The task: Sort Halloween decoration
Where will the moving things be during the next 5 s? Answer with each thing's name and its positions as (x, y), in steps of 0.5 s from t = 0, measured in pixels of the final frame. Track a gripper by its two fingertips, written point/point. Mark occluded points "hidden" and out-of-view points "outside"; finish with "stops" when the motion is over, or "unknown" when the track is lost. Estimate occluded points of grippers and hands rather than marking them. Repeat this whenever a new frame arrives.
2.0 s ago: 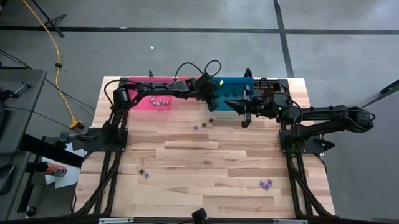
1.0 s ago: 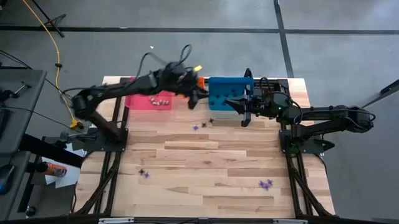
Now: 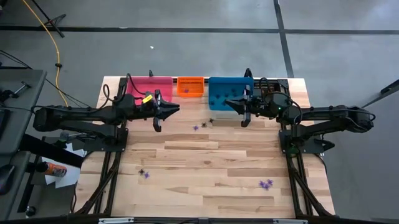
black toy spider: (211, 121) (211, 121) hidden hidden hidden hidden hidden (222, 114) (221, 113) (225, 100) (229, 92)
robot's right gripper: (225, 101)/(225, 101) (220, 103)/(221, 102) (214, 121)/(219, 117) (212, 120)/(218, 117) (210, 122)/(217, 119) (212, 122)/(213, 121) (214, 119)/(214, 119) (224, 115)/(224, 115) (223, 114)/(223, 114) (222, 88)/(222, 88) (243, 93)/(243, 93)

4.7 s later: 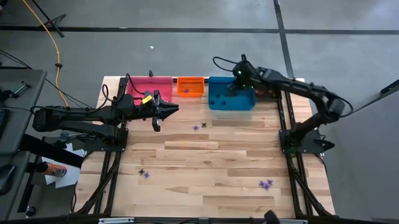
robot's left gripper: (179, 107)/(179, 109) (179, 107)/(179, 109) (179, 107)/(179, 109) (179, 108)/(179, 110) (179, 109)/(179, 111) (179, 109)/(179, 111) (179, 108)/(179, 110) (154, 157)/(152, 164) (140, 167)/(141, 174) (139, 166)/(141, 172) (140, 166)/(140, 166)
robot's right gripper: (234, 83)/(234, 83) (243, 97)/(243, 97) (243, 97)/(244, 96) (231, 94)/(237, 88) (222, 118)/(223, 112) (217, 114)/(217, 114) (217, 115)/(217, 115) (217, 117)/(217, 117) stops

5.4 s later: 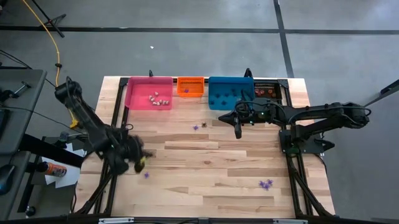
black toy spider: (152, 155) (168, 112) (187, 110) (194, 108) (206, 96) hidden hidden hidden (216, 96) stops
robot's left gripper: (150, 156)/(150, 156) (168, 111)/(168, 111) (188, 111)/(188, 111) (191, 111)/(191, 111) (204, 96)/(204, 96) (214, 94)/(214, 94) (213, 103)/(213, 103) (213, 101)/(213, 103) (205, 86)/(207, 90) (186, 105)/(186, 105) (169, 104)/(169, 104)
robot's right gripper: (219, 119)/(219, 119) (217, 115)/(217, 115) (217, 113)/(217, 113) (217, 113)/(217, 113) (218, 108)/(218, 108) (222, 94)/(222, 94) (221, 95)/(221, 95) (221, 95)/(221, 95) (222, 94)/(222, 94) (221, 95)/(221, 95) (218, 105)/(218, 105)

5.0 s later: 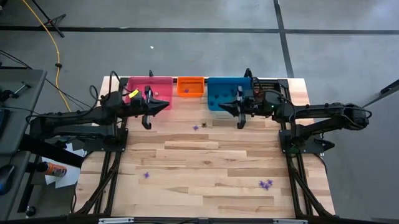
black toy spider: (204, 125) hidden hidden hidden hidden hidden (228, 121) (225, 106) (222, 107) (221, 105) (222, 98)
robot's right gripper: (218, 105)/(218, 105) (211, 107)/(211, 107) (202, 122)/(205, 117) (204, 125)/(208, 120) (206, 127)/(209, 123) (216, 122)/(217, 122) (228, 122)/(228, 122) (226, 106)/(226, 106) (225, 107)/(225, 107) (222, 93)/(222, 93) (223, 86)/(223, 86)

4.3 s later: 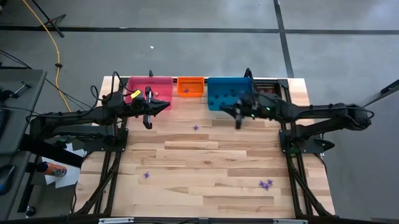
black toy spider: (220, 108) (222, 101) (223, 94) (224, 90) stops
robot's left gripper: (170, 104)/(170, 104) (170, 103)/(170, 103) (170, 103)/(170, 103) (170, 103)/(170, 103) (170, 104)/(170, 104) (171, 105)/(171, 105) (170, 102)/(171, 103) (158, 145)/(157, 150) (146, 167)/(146, 173) (147, 172)/(147, 178) (146, 174)/(147, 177)
robot's right gripper: (221, 108)/(221, 108) (225, 79)/(225, 79) (225, 88)/(225, 88) (222, 88)/(227, 87) (218, 98)/(222, 94) (215, 119)/(217, 113) (215, 119)/(217, 113) (215, 118)/(217, 112) stops

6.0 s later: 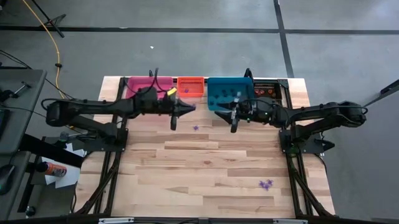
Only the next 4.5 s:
purple toy spider: (194, 106) (195, 104) (196, 103) hidden hidden hidden (193, 87) stops
robot's left gripper: (195, 110)/(195, 110) (197, 110)/(197, 110) (195, 92)/(195, 92) (192, 87)/(192, 87) (189, 89)/(189, 90) (188, 89)/(193, 91) (196, 88)/(197, 91) (180, 115)/(179, 116) stops
robot's right gripper: (215, 113)/(216, 106) (215, 111)/(216, 104) (215, 111)/(216, 103) (215, 108)/(217, 102) (215, 106)/(218, 100) (215, 106)/(218, 100) (215, 107)/(218, 101) (215, 113)/(216, 106) (215, 124)/(215, 119) (253, 179)/(259, 176)

